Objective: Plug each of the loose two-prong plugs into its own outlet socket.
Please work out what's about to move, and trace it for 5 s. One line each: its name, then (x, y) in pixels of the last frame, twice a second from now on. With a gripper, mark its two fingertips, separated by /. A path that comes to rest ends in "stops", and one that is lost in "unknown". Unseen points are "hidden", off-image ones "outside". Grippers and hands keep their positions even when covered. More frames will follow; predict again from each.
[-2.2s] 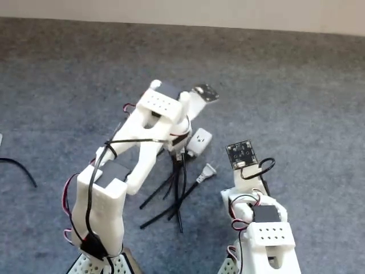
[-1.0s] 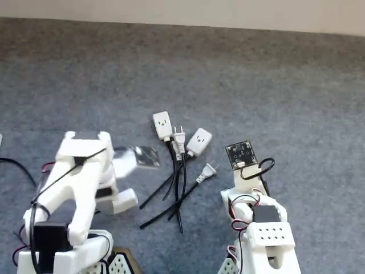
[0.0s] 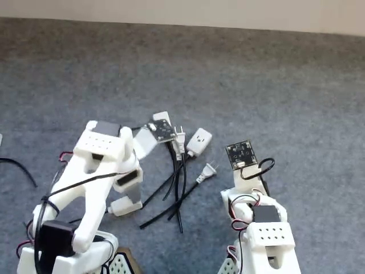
white outlet socket with black cord: (125, 204) (107, 192) (100, 187) (102, 187) (95, 181) (90, 177) (90, 176) (89, 177) (86, 175) (79, 176) (95, 190)
left gripper: (137, 204)/(129, 197) (111, 185)/(104, 181) (100, 189)/(93, 185) (102, 199)/(94, 194) (97, 186)/(89, 182) (84, 168)/(68, 160) (99, 187)/(74, 170) (105, 188)/(79, 172) (103, 182)/(79, 167) (98, 185)/(71, 168) (125, 206)/(94, 180)

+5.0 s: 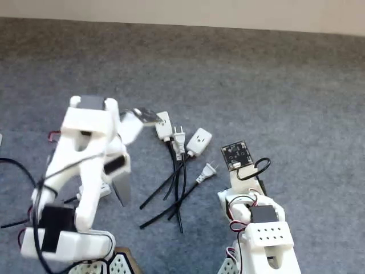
white outlet socket with black cord: (95, 190) (95, 190) (95, 189) (102, 185) (129, 174) stops
left gripper: (125, 206)/(94, 180) (99, 206)/(79, 182) (86, 205)/(74, 184) (97, 201)/(89, 181) (120, 184)/(115, 166) (110, 168)/(100, 153) (102, 148)/(85, 145) (95, 140)/(76, 145) stops
right gripper: (232, 192)/(240, 190) (232, 192)/(240, 190) (232, 192)/(240, 190) (232, 192)/(240, 190) (232, 192)/(240, 190) (232, 192)/(240, 190) (230, 180)/(239, 179) (224, 160)/(235, 165) (211, 159)/(225, 168) (201, 167)/(216, 178) (200, 169)/(213, 179)

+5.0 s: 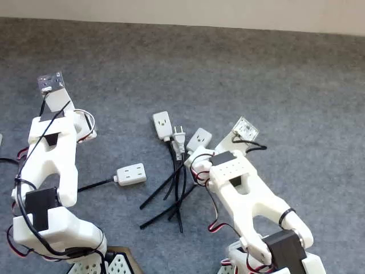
white two-prong plug with black cord: hidden hidden (207, 171) (210, 162) hidden (240, 163) (240, 162) (241, 162) (242, 162) (226, 157) (196, 154)
left gripper: (93, 140)/(74, 146) (93, 140)/(74, 146) (93, 140)/(74, 146) (93, 140)/(74, 146) (93, 140)/(74, 146) (93, 140)/(74, 146) (93, 140)/(74, 146) (93, 140)/(74, 146) (93, 140)/(74, 146) (100, 137)/(75, 139) (111, 134)/(77, 132)
right gripper: (200, 169)/(213, 179) (201, 170)/(213, 178) (202, 169)/(213, 174) (213, 161)/(224, 160) (243, 156)/(252, 147) (241, 166)/(249, 157) (240, 170)/(248, 160) (241, 169)/(249, 160) (242, 169)/(250, 159) (226, 164)/(234, 155) (196, 161)/(205, 152)

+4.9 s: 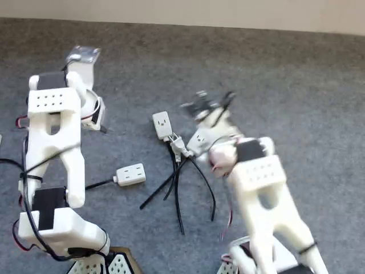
white two-prong plug with black cord: (204, 151) (163, 165) (147, 173) (142, 182) (149, 169) (160, 169) hidden hidden (141, 166) (140, 167) (138, 168)
left gripper: (109, 131)/(77, 129) (120, 146)/(79, 144) (137, 151)/(87, 155) (144, 169)/(98, 164) (146, 172)/(101, 165) (119, 147)/(75, 146) (59, 120)/(23, 129) (25, 123)/(0, 137) (25, 128)/(0, 142) (27, 130)/(0, 143) (28, 130)/(0, 144)
right gripper: (204, 158)/(213, 149) (164, 172)/(172, 163) (147, 180)/(155, 171) (143, 190)/(151, 179) (148, 176)/(156, 166) (159, 174)/(168, 165) (156, 165)/(165, 158) (144, 152)/(154, 147) (135, 153)/(148, 151) (133, 164)/(146, 160) (131, 174)/(145, 168)

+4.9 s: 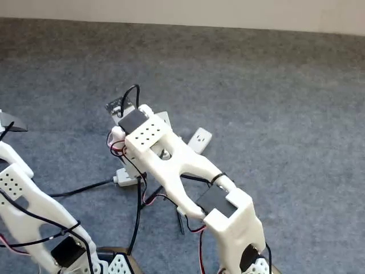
white two-prong plug with black cord: (139, 168) (137, 169) (137, 169) (137, 170) hidden hidden hidden hidden (149, 182) hidden hidden
left gripper: (28, 131)/(0, 144) (27, 130)/(0, 144) (27, 130)/(0, 144) (27, 130)/(0, 144) (45, 135)/(14, 145) (90, 148)/(50, 149) (135, 162)/(86, 153) (142, 174)/(94, 165) (145, 172)/(99, 166) (90, 144)/(50, 147) (35, 116)/(1, 129)
right gripper: (132, 173)/(145, 168) (127, 177)/(143, 170) (132, 174)/(143, 170) (141, 172)/(152, 167) (154, 172)/(163, 166) (152, 183)/(161, 174) (151, 193)/(158, 183) (147, 194)/(154, 184) (148, 188)/(155, 179) (147, 171)/(155, 163) (145, 154)/(155, 147)

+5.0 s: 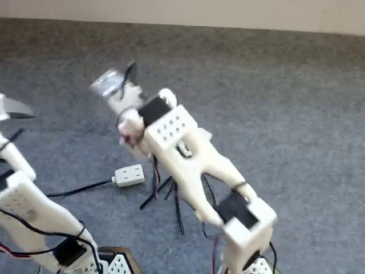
white two-prong plug with black cord: hidden (137, 145) hidden hidden hidden hidden hidden (140, 178) (146, 185) (152, 188) (158, 180)
left gripper: (35, 116)/(1, 129) (15, 124)/(0, 140) (10, 127)/(0, 144) (10, 128)/(0, 146) (10, 128)/(0, 146) (10, 128)/(0, 146) (10, 128)/(0, 146) (11, 129)/(0, 146) (16, 132)/(0, 148) (20, 135)/(0, 150) (22, 136)/(0, 151)
right gripper: (145, 154)/(155, 147) (134, 147)/(145, 146) (133, 152)/(144, 151) (134, 159)/(145, 158) (136, 166)/(147, 164) (129, 174)/(142, 172) (128, 177)/(141, 174) (134, 179)/(147, 175) (140, 189)/(153, 182) (150, 195)/(163, 185) (175, 183)/(188, 174)

